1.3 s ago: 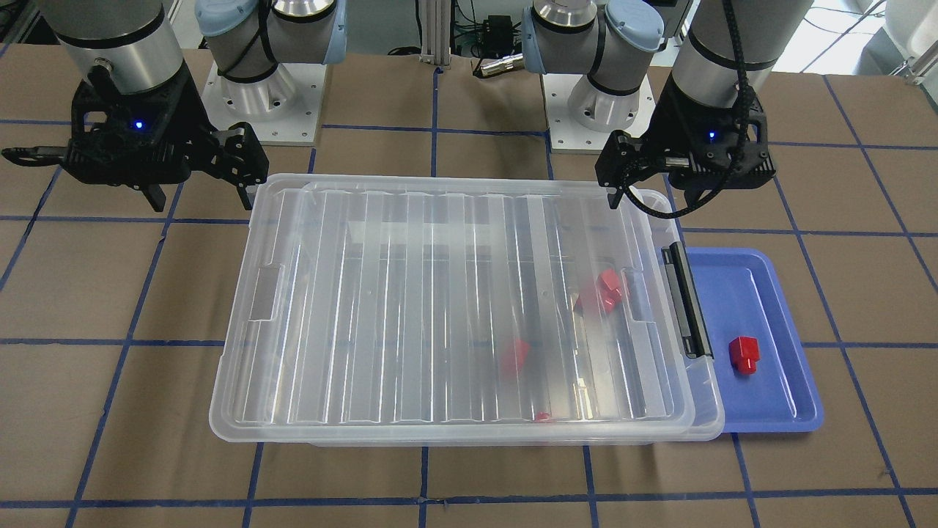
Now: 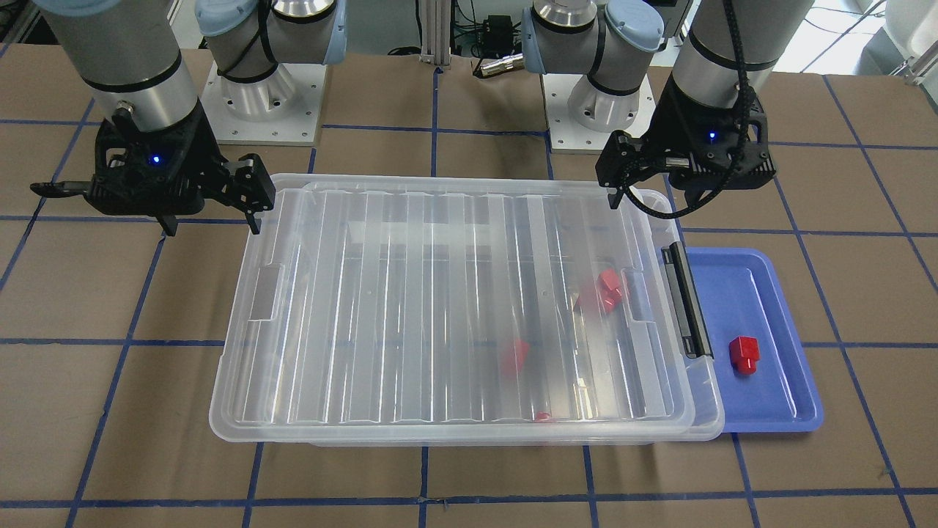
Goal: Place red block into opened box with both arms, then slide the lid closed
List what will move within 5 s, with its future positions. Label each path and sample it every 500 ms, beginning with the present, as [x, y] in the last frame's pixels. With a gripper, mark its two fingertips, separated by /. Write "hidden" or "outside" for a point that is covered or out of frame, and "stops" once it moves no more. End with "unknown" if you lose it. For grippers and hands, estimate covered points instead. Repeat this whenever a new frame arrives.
clear plastic lid: [454, 302] [448, 302] [442, 302] [430, 302] [377, 300] [348, 299] [332, 298] [316, 296] stops
robot's left gripper: [684, 203]/[614, 204] [684, 202]/[614, 204] [685, 202]/[616, 203] [688, 202]/[617, 203] [718, 216]/[648, 210] [792, 264]/[728, 253] [801, 319]/[745, 304] [783, 350]/[732, 336] [772, 358]/[725, 346] [755, 354]/[735, 350] [764, 343]/[744, 339]
robot's right gripper: [256, 226]/[179, 227] [266, 277]/[196, 278] [259, 292]/[191, 291] [228, 292]/[156, 287] [173, 291]/[100, 280] [123, 286]/[49, 270] [110, 282]/[36, 264] [133, 281]/[56, 269] [192, 234]/[113, 221] [214, 224]/[135, 212] [216, 225]/[138, 213]

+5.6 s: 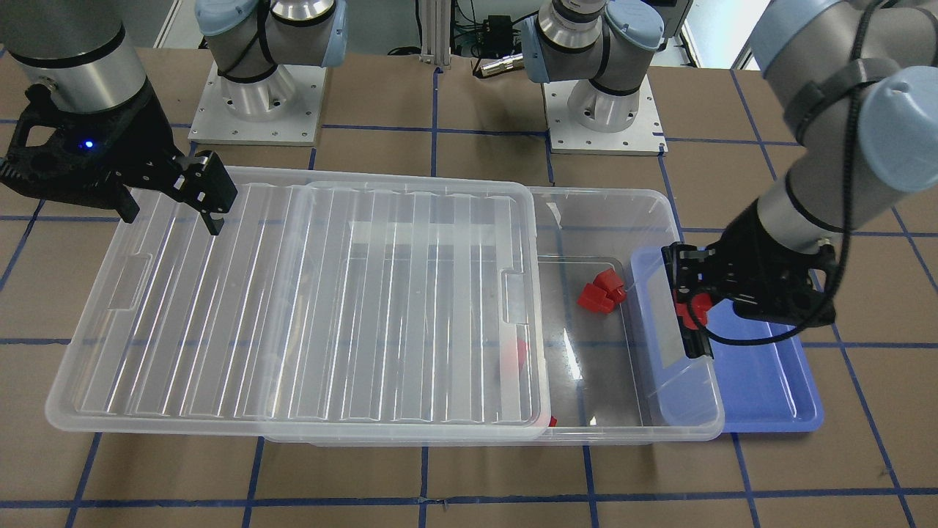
clear plastic lid: [312, 296] [312, 296] [312, 296] [312, 296] [312, 296] [315, 296] [322, 297] [329, 297] [374, 299] [451, 302] [451, 302]
red block: [696, 309] [663, 317] [629, 324] [599, 332] [590, 348] stops
robot's left gripper: [707, 302]/[683, 298] [637, 299]/[615, 297] [616, 320]/[595, 318] [607, 326]/[588, 324] [606, 336]/[586, 334] [637, 332]/[582, 328] [667, 288]/[602, 282] [694, 216]/[619, 208] [696, 206]/[622, 199] stops
robot's right gripper: [217, 226]/[139, 214] [217, 226]/[139, 215] [217, 226]/[139, 215] [217, 227]/[139, 215] [186, 232]/[108, 219] [73, 237]/outside [65, 251]/outside [98, 256]/[29, 251] [164, 266]/[98, 261] [242, 269]/[177, 264] [234, 259]/[162, 254]

